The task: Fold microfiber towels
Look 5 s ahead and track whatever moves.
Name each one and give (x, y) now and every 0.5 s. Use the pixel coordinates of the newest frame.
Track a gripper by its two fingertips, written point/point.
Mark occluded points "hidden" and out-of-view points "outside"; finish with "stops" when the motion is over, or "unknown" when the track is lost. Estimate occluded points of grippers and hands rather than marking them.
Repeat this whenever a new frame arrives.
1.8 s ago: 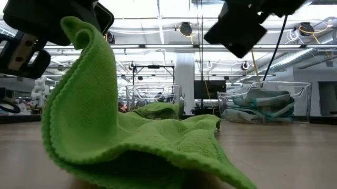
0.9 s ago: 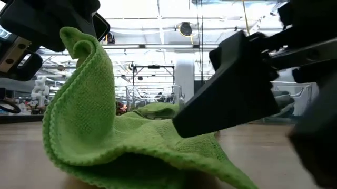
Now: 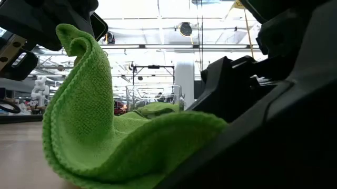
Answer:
green microfiber towel: (130, 128) (115, 124) (168, 79) (178, 76) (174, 85) (164, 106) (156, 125) (159, 128) (157, 131) (157, 133) (143, 133)
robot's left gripper: (88, 53)/(89, 52) (88, 53)/(89, 53) outside outside outside (83, 63)/(84, 62) (92, 89)/(94, 88) (80, 104)/(95, 95) (61, 78)/(91, 57) (136, 57)/(154, 22) (129, 137)/(133, 134)
robot's right gripper: outside/(152, 172) outside (276, 91)/(275, 91) outside (255, 2)/(255, 3) (221, 63)/(221, 64) (200, 95)/(200, 95) (191, 95)/(193, 103) (185, 86)/(192, 104) (191, 54)/(193, 74) (182, 115)/(182, 115)

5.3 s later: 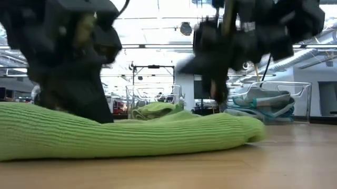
green microfiber towel: (121, 133) (117, 133) (116, 133) (116, 133) (116, 133) (116, 133) (125, 124) (134, 115) (143, 106) (140, 81) (138, 56)
robot's left gripper: (111, 129)/(111, 129) (89, 65)/(90, 64) (49, 76)/(57, 67) (13, 114)/(83, 79) outside/(77, 135) (45, 158)/(81, 142) (94, 158)/(96, 156) (96, 139)/(97, 139) (122, 85)/(122, 85) (127, 47)/(127, 47) (128, 19)/(127, 18)
robot's right gripper: (176, 85)/(176, 85) (214, 61)/(214, 61) (229, 72)/(229, 72) (237, 70)/(237, 70) (258, 66)/(258, 66) (261, 62)/(261, 62) (216, 67)/(216, 67) (206, 78)/(206, 78) (235, 45)/(235, 45) (258, 38)/(258, 38) (241, 49)/(241, 49)

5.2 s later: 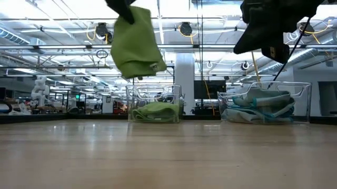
green microfiber towel: (136, 46) (151, 64) (157, 78) (161, 91) (160, 98) (159, 98) (159, 101) stops
robot's left gripper: (131, 24)/(131, 24) (147, 43)/(147, 43) (155, 55)/(154, 55) (163, 80)/(163, 80) (160, 94)/(160, 95) (164, 92)/(162, 94) (177, 78)/(175, 79) (178, 103)/(178, 104) (177, 80)/(177, 80) (165, 9)/(166, 8) outside
robot's right gripper: (235, 52)/(235, 52) (239, 66)/(239, 66) (238, 63)/(238, 63) (237, 63)/(237, 63) (239, 61)/(239, 61) (243, 59)/(243, 59) (245, 58)/(245, 58) (244, 58)/(244, 58) (235, 53)/(235, 53) (226, 9)/(226, 9) outside

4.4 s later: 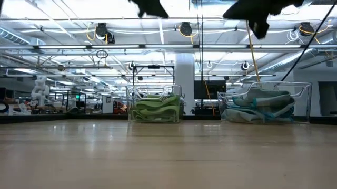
robot's left gripper: (169, 22)/(169, 22) outside outside (116, 18)/(116, 18) (100, 40)/(100, 40) (88, 61)/(88, 61) (85, 65)/(85, 65) (86, 64)/(86, 64) (85, 62)/(85, 62) (84, 51)/(84, 51) (80, 37)/(80, 37)
robot's right gripper: (223, 19)/(223, 19) outside outside outside (255, 23)/(255, 23) (260, 35)/(260, 35) (268, 33)/(268, 33) (277, 37)/(277, 37) (283, 40)/(283, 40) (270, 47)/(270, 47) (268, 45)/(268, 45)

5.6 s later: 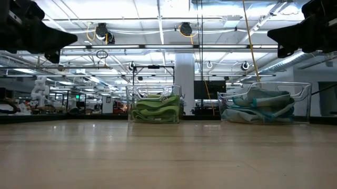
robot's left gripper: (77, 39)/(77, 38) (82, 44)/(82, 44) stops
robot's right gripper: (268, 44)/(268, 44) (268, 44)/(268, 44) (268, 44)/(268, 44) (268, 44)/(268, 44) (268, 44)/(268, 44) (268, 44)/(268, 44) (268, 46)/(268, 46) (267, 45)/(267, 45) (267, 56)/(267, 56) (267, 59)/(267, 59) (270, 54)/(270, 54)

